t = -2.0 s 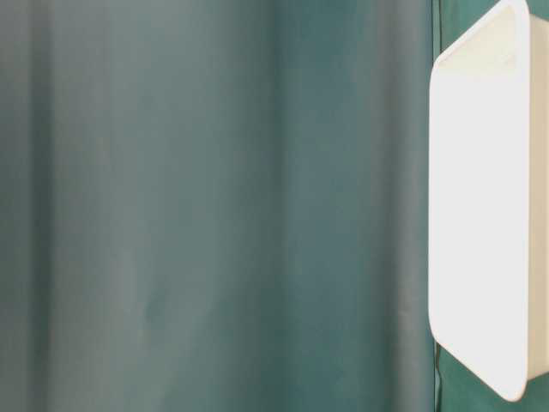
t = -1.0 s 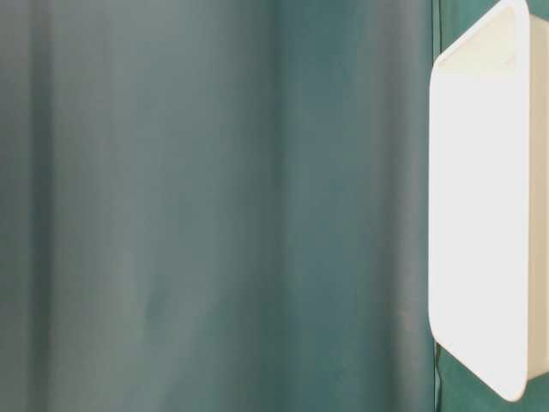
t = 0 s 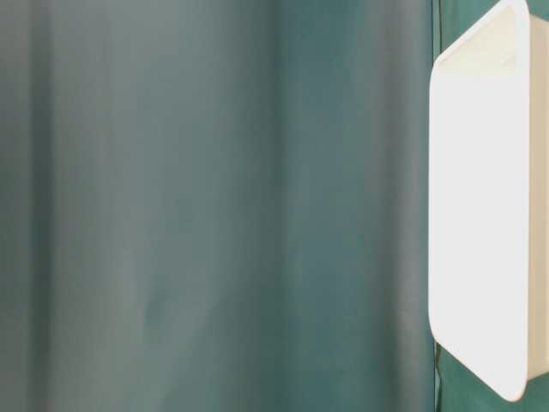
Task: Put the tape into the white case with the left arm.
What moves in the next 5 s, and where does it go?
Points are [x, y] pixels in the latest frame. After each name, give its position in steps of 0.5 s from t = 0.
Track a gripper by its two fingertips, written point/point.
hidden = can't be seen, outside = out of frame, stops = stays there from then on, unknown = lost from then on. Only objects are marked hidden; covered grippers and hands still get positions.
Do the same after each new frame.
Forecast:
teal tape roll: hidden hidden hidden [500, 371] [434, 322] [429, 292] [447, 290] [466, 288] [480, 286] stops
black robot gripper: outside outside outside [497, 372]/[502, 380] [436, 320]/[439, 325] [432, 294]/[435, 297] [421, 310]/[425, 313] [410, 326]/[415, 330] [401, 338]/[407, 342] outside outside

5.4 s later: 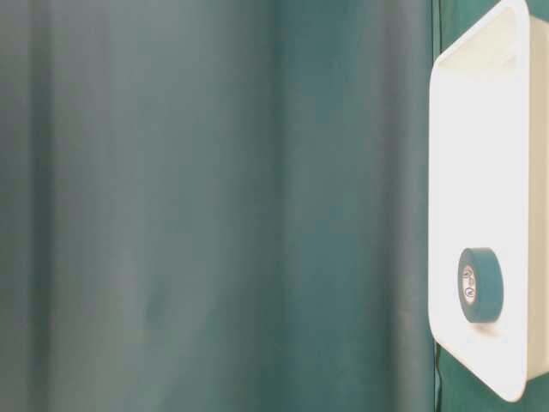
black robot gripper: outside outside outside outside outside [547, 301]/[547, 374] [547, 290]/[547, 355] [547, 285]/[547, 341] [547, 290]/[547, 335] [547, 294]/[547, 329] [547, 300]/[547, 322]

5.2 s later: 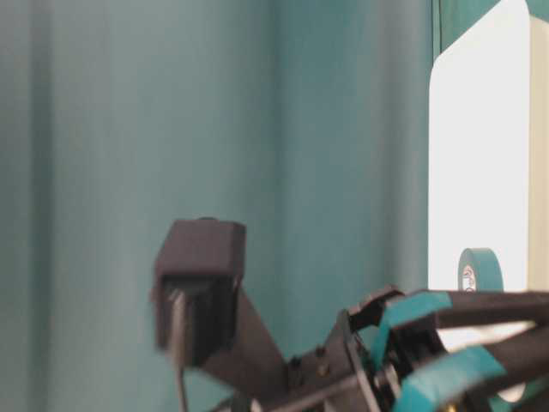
red tape roll: hidden hidden [486, 301] [499, 300] [512, 300] stops
black robot gripper: [547, 302]/[547, 319] [506, 296]/[510, 305] [475, 298]/[482, 303] [469, 305]/[477, 310] [463, 311]/[471, 317] outside outside outside outside outside outside

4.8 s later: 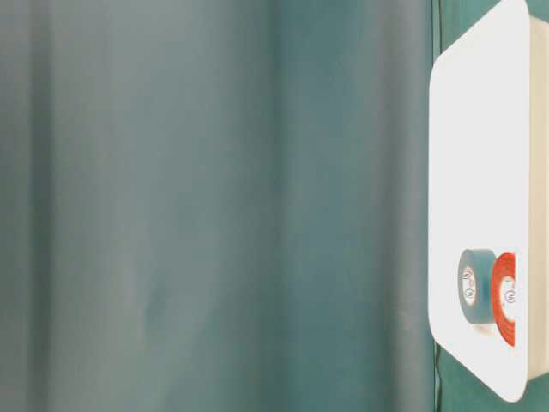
blue tape roll: hidden hidden hidden hidden hidden hidden hidden hidden [526, 50] [505, 79] [470, 129]
black robot gripper: outside outside [517, 288]/[547, 342] [547, 156]/[547, 181] [547, 57]/[547, 62] outside outside outside [540, 41]/[547, 37] [520, 71]/[529, 68] [485, 121]/[496, 119]

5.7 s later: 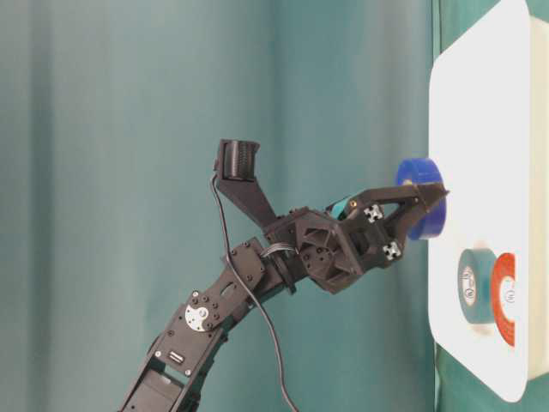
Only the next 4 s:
blue tape roll: [421, 198] [450, 193] [487, 189] stops
black robot gripper: [437, 190]/[449, 191] [444, 199]/[454, 202] [442, 234]/[455, 243] [396, 326]/[432, 347] outside outside outside outside outside

